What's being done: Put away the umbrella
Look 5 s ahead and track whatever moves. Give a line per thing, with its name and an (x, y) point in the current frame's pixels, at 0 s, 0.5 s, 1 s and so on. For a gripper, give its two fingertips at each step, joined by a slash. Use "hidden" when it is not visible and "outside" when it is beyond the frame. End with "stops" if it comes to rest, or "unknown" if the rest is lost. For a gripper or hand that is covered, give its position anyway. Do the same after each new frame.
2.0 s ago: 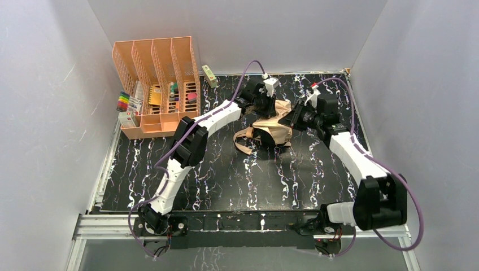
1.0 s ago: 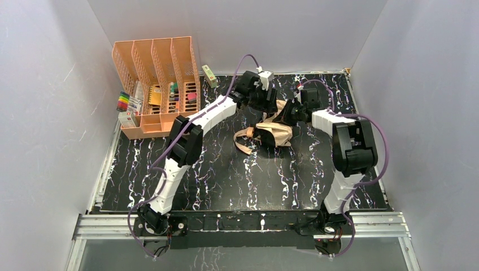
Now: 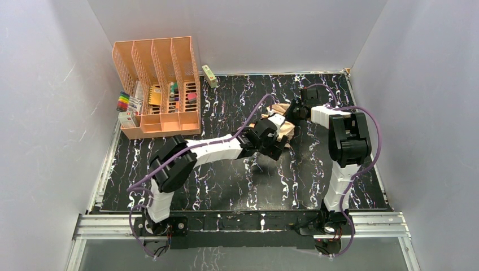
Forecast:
robot's left gripper: (263, 142)/(280, 152) (272, 131)/(284, 137) (272, 135)/(273, 136) (276, 134)/(276, 134) (262, 134)/(275, 146) (264, 150)/(281, 160) (270, 143)/(280, 147) (271, 143)/(272, 144) (267, 139)/(282, 144) (274, 139)/(283, 141) (269, 140)/(280, 143)

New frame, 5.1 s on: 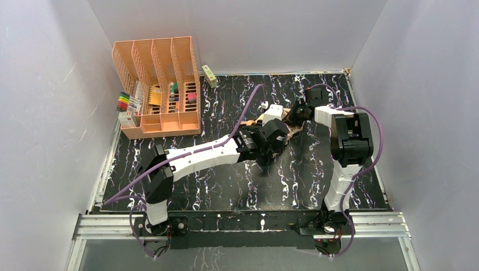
beige folding umbrella: (274, 132) (274, 132) (274, 132) (274, 132) (274, 132) (274, 132) (273, 134) (271, 138) (268, 142) stops
robot's left gripper: (269, 140)/(280, 143) (268, 140)/(278, 142) (265, 140)/(276, 142) (266, 139)/(274, 141) (264, 140)/(272, 142) (266, 140)/(267, 140) (270, 138)/(271, 138) (263, 177)/(263, 178) (251, 200)/(254, 205) (244, 180)/(261, 194) (242, 181)/(261, 191)
robot's right gripper: (282, 122)/(282, 122) (282, 122)/(282, 122) (282, 122)/(282, 122) (282, 122)/(282, 122) (282, 122)/(282, 122) (282, 122)/(282, 122) (283, 124)/(283, 124) (283, 124)/(283, 124) (286, 123)/(286, 123) (296, 114)/(299, 116) (271, 127)/(273, 128)

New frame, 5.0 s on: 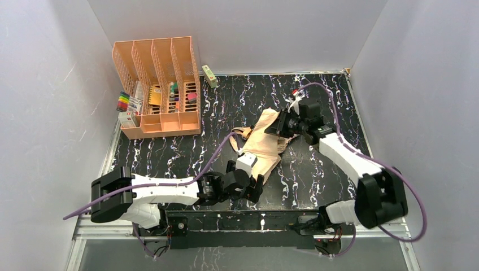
beige folding umbrella: (268, 142) (267, 144) (267, 143) (267, 144) (269, 145) (267, 153) (266, 156) (264, 156) (264, 150) (265, 144) (265, 138)
robot's left gripper: (243, 179)/(263, 190) (250, 180)/(263, 187) (252, 173)/(267, 179) (257, 173)/(257, 173) (262, 172)/(262, 173) (253, 204)/(254, 205) (246, 219)/(251, 227) (233, 194)/(247, 204) (230, 166)/(247, 172) (234, 142)/(253, 145) (239, 111)/(260, 112)
robot's right gripper: (266, 130)/(267, 130) (271, 133)/(271, 133) (273, 133)/(273, 133) (274, 133)/(274, 133) (276, 133)/(276, 133) (276, 134)/(276, 134) (277, 133)/(277, 133) (272, 144)/(272, 144) (264, 170)/(264, 170) (266, 166)/(266, 166) (263, 152)/(265, 152)

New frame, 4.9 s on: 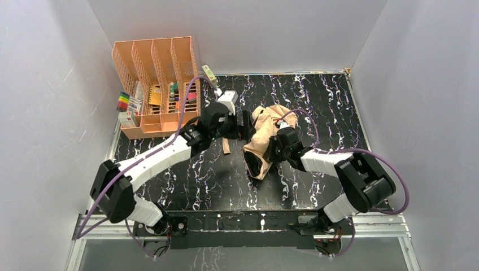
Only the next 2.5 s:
robot's left gripper: (235, 128)/(255, 130) (247, 111)/(267, 113) (257, 115)/(270, 117) (262, 115)/(268, 116) (265, 119)/(265, 119) (258, 159)/(259, 160)
robot's right gripper: (264, 156)/(264, 156) (265, 151)/(268, 151) (274, 164)/(277, 164) (276, 166)/(278, 166) (279, 166)/(281, 167) (284, 153)/(285, 153)

